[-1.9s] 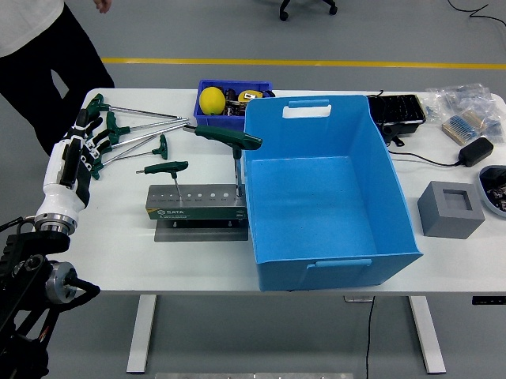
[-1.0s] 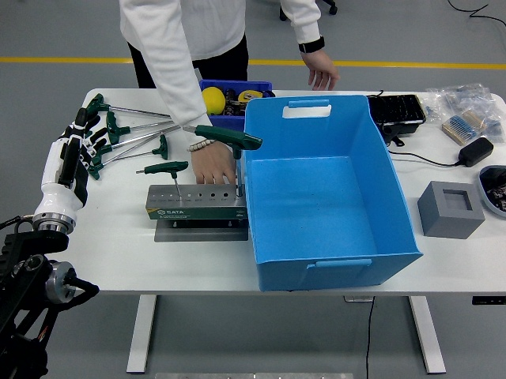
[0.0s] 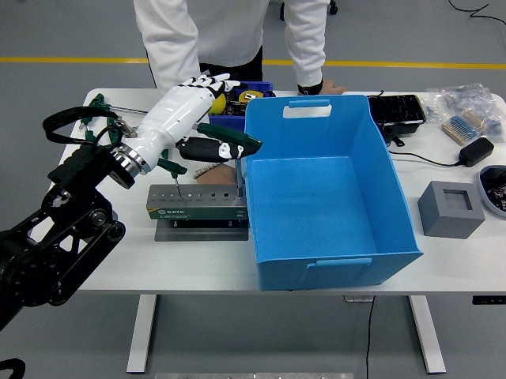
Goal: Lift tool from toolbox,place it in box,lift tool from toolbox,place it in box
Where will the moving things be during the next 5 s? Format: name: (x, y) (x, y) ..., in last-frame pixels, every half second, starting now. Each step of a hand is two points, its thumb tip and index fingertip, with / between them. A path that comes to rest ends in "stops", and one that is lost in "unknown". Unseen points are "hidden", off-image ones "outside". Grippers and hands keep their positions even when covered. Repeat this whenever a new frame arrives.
large green T-handle hex key: (232, 152) (232, 152) (232, 152) (232, 153) (233, 154) (232, 153) (230, 152) (231, 148) (236, 138) (255, 104) (304, 81)
light blue plastic bin: (324, 192) (324, 192) (324, 192) (324, 192) (324, 192) (324, 192) (324, 192) (324, 192) (324, 192) (336, 192) (338, 192)
white and black robot hand: (255, 151)/(240, 83) (265, 171)/(266, 110) (263, 175)/(253, 134) (263, 175)/(242, 141) (263, 173)/(240, 141) (261, 171)/(237, 140) (260, 169)/(235, 139) (262, 160)/(235, 130) (262, 137)/(242, 112) (284, 101)/(263, 71) (334, 75)/(309, 38)
human hand on the left: (236, 189)/(227, 200) (236, 189)/(227, 200) (236, 189)/(227, 200) (236, 189)/(227, 200) (236, 189)/(227, 200) (236, 189)/(227, 200) (235, 189)/(226, 200) (235, 189)/(225, 199) (237, 184)/(227, 196) (239, 178)/(230, 189) (253, 137)/(266, 133)

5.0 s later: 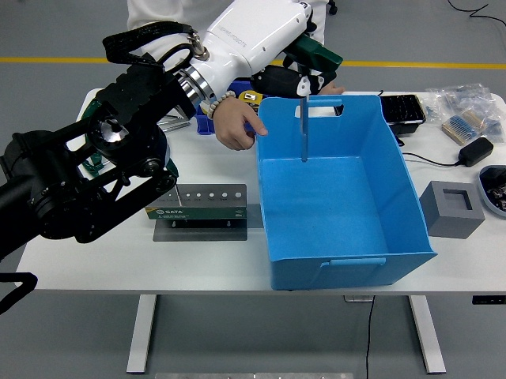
large green T-handle hex key: (304, 81) (348, 187) (327, 197) (321, 200) (304, 189) (295, 190) stops
light blue plastic bin: (338, 192) (327, 189) stops
white and black robot hand: (334, 75)/(309, 38) (376, 188)/(361, 155) (353, 198)/(341, 167) (347, 203)/(338, 171) (356, 205)/(360, 156) (347, 185)/(352, 129) (257, 167)/(247, 128) (229, 186)/(214, 161) (211, 199)/(191, 182) (207, 202)/(184, 185) (203, 203)/(178, 184)
human hand on the left: (253, 137)/(266, 133) (244, 147)/(235, 160) (206, 166)/(187, 178) (202, 178)/(188, 192) (203, 183)/(190, 195) (207, 184)/(192, 195) stops

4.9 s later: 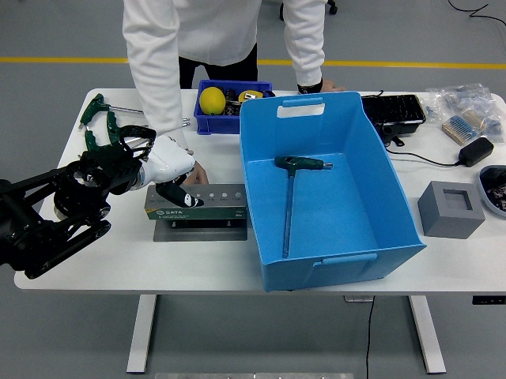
small green T-handle hex key: (169, 173) (169, 173) (171, 171) (175, 164) (178, 155) (181, 147) (195, 124) (253, 127) (282, 164) (256, 192) (250, 197)
white and black robot hand: (203, 203)/(178, 184) (204, 205)/(178, 185) (207, 202)/(179, 181) (213, 195)/(185, 168) (212, 183)/(188, 156) (213, 166)/(191, 143) (231, 135)/(205, 111) (293, 135)/(265, 109) (327, 175)/(310, 148) (325, 169)/(323, 119) (273, 123)/(266, 69)
human hand on the left: (208, 186)/(194, 195) (207, 186)/(194, 195) (202, 184)/(190, 194) (185, 154)/(172, 164) (167, 91)/(157, 102) (108, 34)/(102, 42) outside outside outside outside outside
human hand on the right: (315, 96)/(334, 98) (315, 96)/(334, 98) (315, 96)/(334, 98) (315, 96)/(334, 98) (314, 96)/(333, 97) (261, 64)/(273, 69) (145, 43)/(155, 50) outside outside outside outside

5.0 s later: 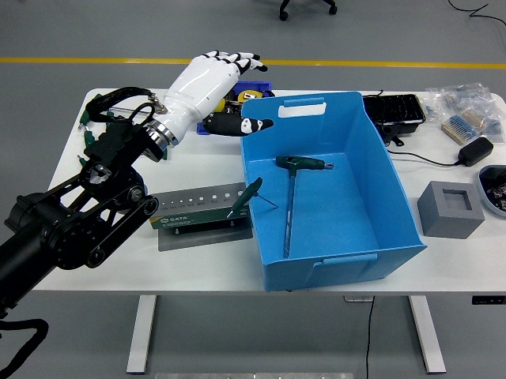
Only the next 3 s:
white and black robot hand: (273, 123)/(266, 69) (163, 121)/(141, 94) (124, 135)/(131, 137) (80, 129)/(113, 137) (62, 118)/(97, 124) (73, 108)/(104, 108) (82, 111)/(112, 113)

